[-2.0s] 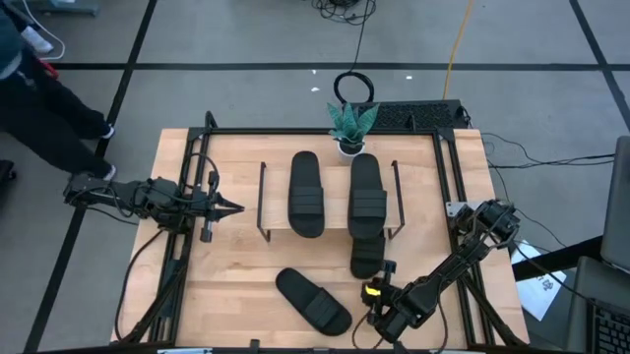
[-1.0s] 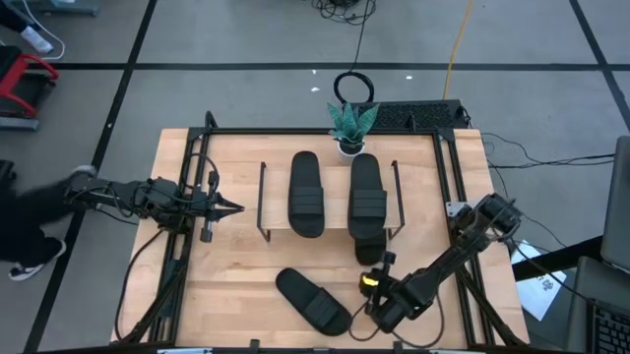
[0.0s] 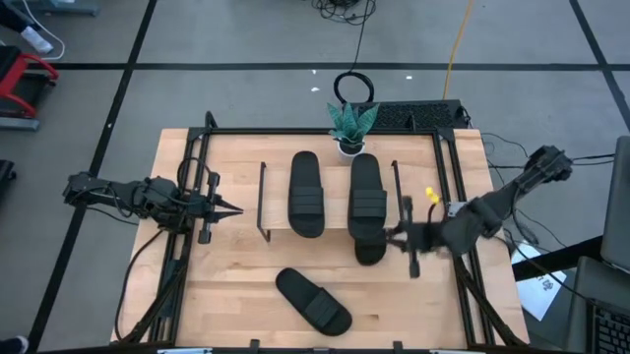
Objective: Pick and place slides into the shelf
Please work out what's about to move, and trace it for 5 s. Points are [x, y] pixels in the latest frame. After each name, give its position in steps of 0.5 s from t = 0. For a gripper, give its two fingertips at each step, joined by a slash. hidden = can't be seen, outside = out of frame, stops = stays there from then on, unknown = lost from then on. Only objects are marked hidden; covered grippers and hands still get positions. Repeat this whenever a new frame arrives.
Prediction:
robot's left gripper: [243, 211]/[243, 212] [243, 210]/[243, 212] [243, 209]/[243, 211] [243, 209]/[243, 211] [244, 210]/[244, 212] [246, 204]/[246, 206] [250, 233]/[250, 234] [251, 281]/[250, 282] [261, 276]/[261, 277] [263, 276]/[262, 278] [269, 289]/[266, 297]
robot's right gripper: [374, 239]/[374, 239] [404, 206]/[404, 206] [403, 209]/[403, 209] [401, 219]/[401, 219] [399, 213]/[399, 213] [396, 216]/[396, 216] [395, 211]/[395, 211] [395, 211]/[395, 211] [399, 224]/[399, 223] [390, 212]/[391, 208] [392, 210]/[394, 206]

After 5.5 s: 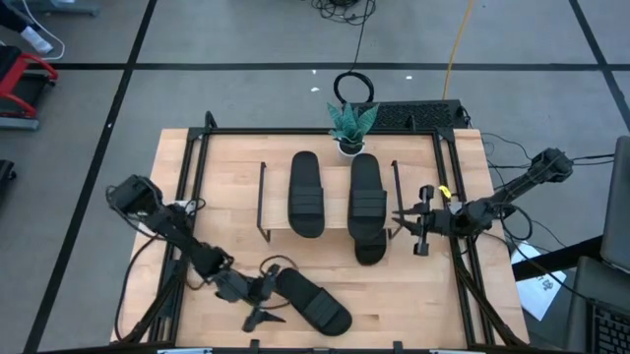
black slide sandal: [313, 301] [313, 301] [315, 302] [316, 300] [309, 291] [286, 273] [282, 253] [283, 251] [274, 261] [279, 269] [282, 273]
robot's left gripper: [294, 300]/[286, 321] [309, 302]/[306, 322] [317, 302]/[315, 320] [315, 312]/[314, 317] [306, 310]/[306, 310] [281, 292]/[281, 293] [287, 273]/[287, 273] [287, 271]/[288, 271] [274, 276]/[274, 276] [279, 288]/[279, 288] [285, 286]/[285, 286]
robot's right gripper: [392, 217]/[392, 212] [392, 220]/[393, 216] [393, 220]/[393, 216] [392, 220]/[393, 216] [393, 220]/[393, 216] [393, 220]/[393, 215] [399, 235]/[398, 230] [369, 251]/[368, 246] [340, 271]/[340, 268] [328, 287]/[328, 285] [318, 289]/[318, 284]

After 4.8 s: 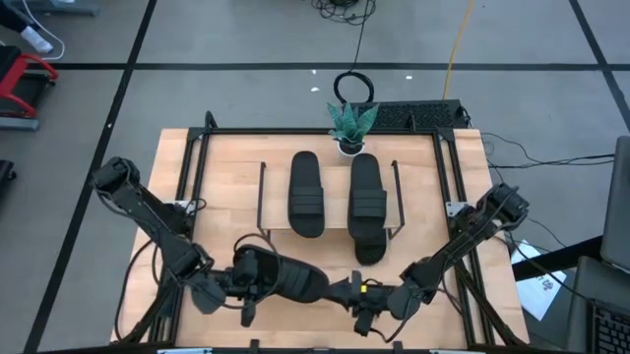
black slide sandal: [282, 273] [283, 272] [284, 271] [284, 273] [284, 277] [284, 281] [283, 283] [287, 284] [304, 290] [319, 288] [318, 266]
robot's left gripper: [283, 287]/[283, 287] [287, 285]/[287, 285] [290, 281]/[290, 282] [297, 282]/[298, 282] [301, 286]/[301, 286] [301, 290]/[301, 290] [300, 291]/[300, 291] [289, 298]/[287, 308] [281, 303]/[278, 316] [271, 313]/[267, 327] [269, 315]/[264, 329]
robot's right gripper: [320, 294]/[320, 291] [315, 285]/[314, 280] [314, 285]/[312, 282] [309, 281]/[306, 279] [307, 278]/[305, 274] [302, 278]/[300, 274] [301, 275]/[301, 275] [306, 277]/[306, 277] [322, 282]/[322, 282] [342, 291]/[342, 291] [328, 261]/[328, 261]

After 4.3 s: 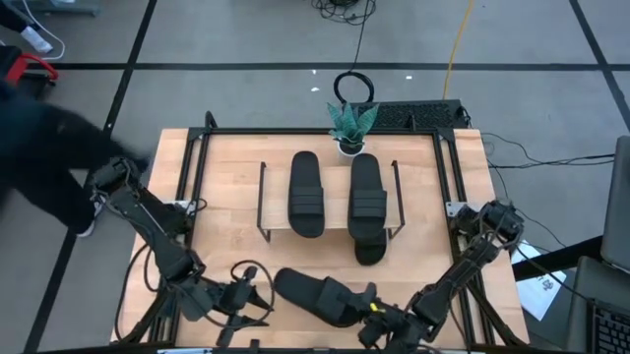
black slide sandal: [320, 297] [319, 275] [317, 253] [315, 238] [311, 233] stops
robot's right gripper: [337, 295]/[337, 295] [336, 274]/[336, 274] [322, 248]/[322, 248] [327, 237]/[327, 237] [324, 250]/[325, 246] [320, 264]/[320, 255] [336, 258]/[336, 257] [342, 255]/[342, 255] [329, 266]/[329, 266] stops

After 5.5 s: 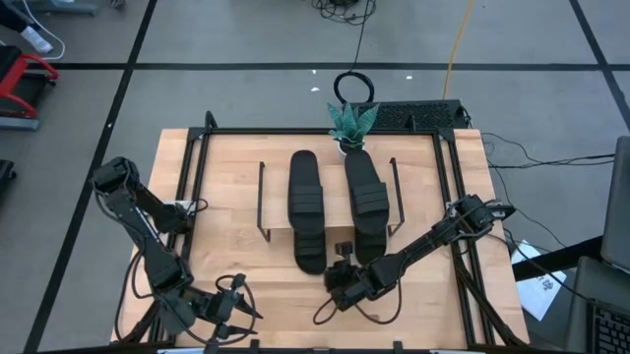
robot's left gripper: [262, 319]/[257, 333] [261, 320]/[256, 335] [252, 331]/[245, 344] [254, 334]/[253, 334] [281, 315]/[281, 315] [251, 288]/[251, 288] [233, 256]/[233, 256] [237, 261]/[237, 261] [252, 273]/[252, 273] [272, 287]/[272, 287] [299, 293]/[299, 293]
robot's right gripper: [327, 268]/[327, 268] [326, 264]/[326, 264] [331, 280]/[331, 280] [341, 287]/[341, 287] [361, 261]/[361, 261] [396, 257]/[396, 257] [412, 238]/[412, 238] [409, 245]/[409, 245] stops

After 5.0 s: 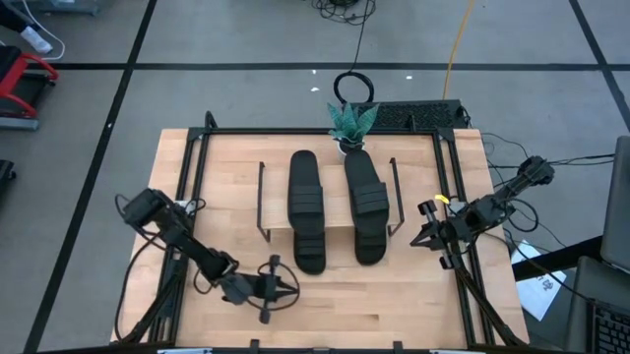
robot's left gripper: [299, 293]/[299, 293] [307, 284]/[307, 284] [307, 284]/[307, 284] [309, 280]/[309, 280] [311, 280]/[311, 280] [314, 270]/[314, 270] [313, 266]/[313, 266] [310, 289]/[310, 289] [288, 274]/[288, 274] [268, 237]/[268, 237] [242, 207]/[242, 207]
robot's right gripper: [411, 245]/[411, 245] [414, 243]/[414, 243] [415, 242]/[415, 242] [415, 242]/[415, 242] [415, 242]/[415, 242] [415, 242]/[415, 242] [414, 242]/[414, 242] [412, 247]/[412, 247] [412, 247]/[412, 247] [406, 235]/[406, 235] [399, 222]/[399, 222]

